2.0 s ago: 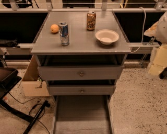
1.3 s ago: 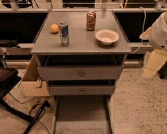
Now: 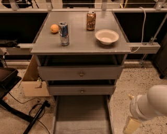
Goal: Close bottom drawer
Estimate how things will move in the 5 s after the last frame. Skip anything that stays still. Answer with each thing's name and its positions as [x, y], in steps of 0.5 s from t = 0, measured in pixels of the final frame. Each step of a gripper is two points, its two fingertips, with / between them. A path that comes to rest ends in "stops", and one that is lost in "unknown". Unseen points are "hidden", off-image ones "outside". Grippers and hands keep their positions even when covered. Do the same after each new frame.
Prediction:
robot gripper with yellow fingers: [129, 95]/[125, 133] [127, 100]/[123, 133] [124, 105]/[121, 133] outside outside outside outside outside outside outside outside

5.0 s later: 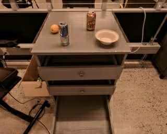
gray wooden drawer: [83, 119] [83, 119] [83, 119] [83, 115] [82, 113] [82, 109] [82, 106] [82, 105] [82, 103] stops
robot gripper with yellow fingers: outside outside outside outside outside outside [95, 126]/[95, 128] [95, 126]/[95, 127] [94, 122]/[94, 124] [93, 122]/[93, 123] [93, 121]/[92, 123]

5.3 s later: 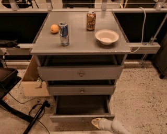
gray wooden drawer: [82, 102] [82, 100] [82, 99] [82, 97] [82, 95] [82, 95] [82, 95] [82, 93] [82, 91] stops
robot gripper with yellow fingers: [92, 120]/[92, 122] [93, 119]/[92, 120] [94, 117]/[93, 118] [94, 114]/[94, 116] [95, 113]/[95, 114] [95, 113]/[95, 114] [95, 113]/[95, 114] [98, 109]/[94, 119] [100, 105]/[93, 124] [95, 106]/[92, 115] [93, 105]/[92, 110]

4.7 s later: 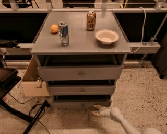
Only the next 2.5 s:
robot gripper with yellow fingers: [94, 106]/[92, 112] [93, 105]/[92, 109] [92, 103]/[92, 105] [99, 104]/[99, 105] [114, 103]/[114, 105] [123, 104]/[123, 105]

